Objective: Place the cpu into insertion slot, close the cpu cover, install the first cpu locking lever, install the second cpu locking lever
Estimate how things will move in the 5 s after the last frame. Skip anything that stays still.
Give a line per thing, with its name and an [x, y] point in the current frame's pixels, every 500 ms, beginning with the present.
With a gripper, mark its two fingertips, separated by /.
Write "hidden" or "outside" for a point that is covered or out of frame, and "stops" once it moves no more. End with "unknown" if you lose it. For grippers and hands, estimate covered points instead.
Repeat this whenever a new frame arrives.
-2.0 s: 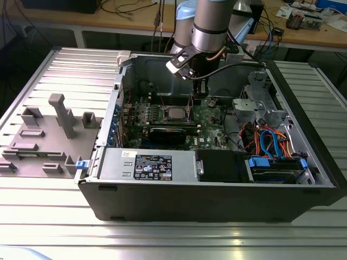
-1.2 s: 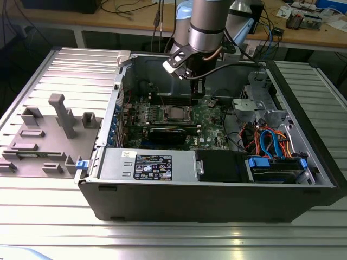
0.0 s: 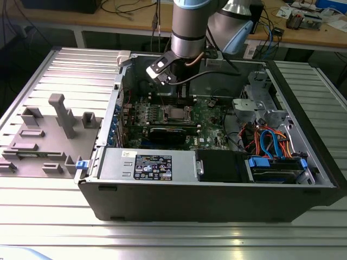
gripper: [180, 107]/[180, 107] [175, 109]/[175, 109] [172, 110]/[172, 109] [171, 111]/[171, 111] [170, 113]/[170, 113] [170, 113]/[170, 112] [170, 111]/[170, 111] [170, 111]/[170, 111] [170, 111]/[170, 111] [171, 111]/[171, 111] [176, 111]/[176, 111]

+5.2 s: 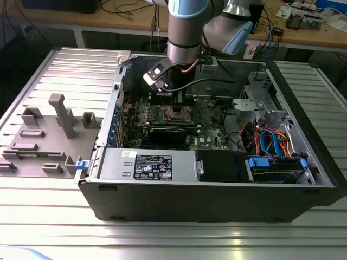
gripper: [177, 111]/[177, 111] [178, 111]/[178, 111] [178, 111]/[178, 111] [178, 111]/[178, 111] [178, 110]/[178, 110] [178, 107]/[178, 107] [179, 105]/[179, 104] [179, 102]/[179, 102] stops

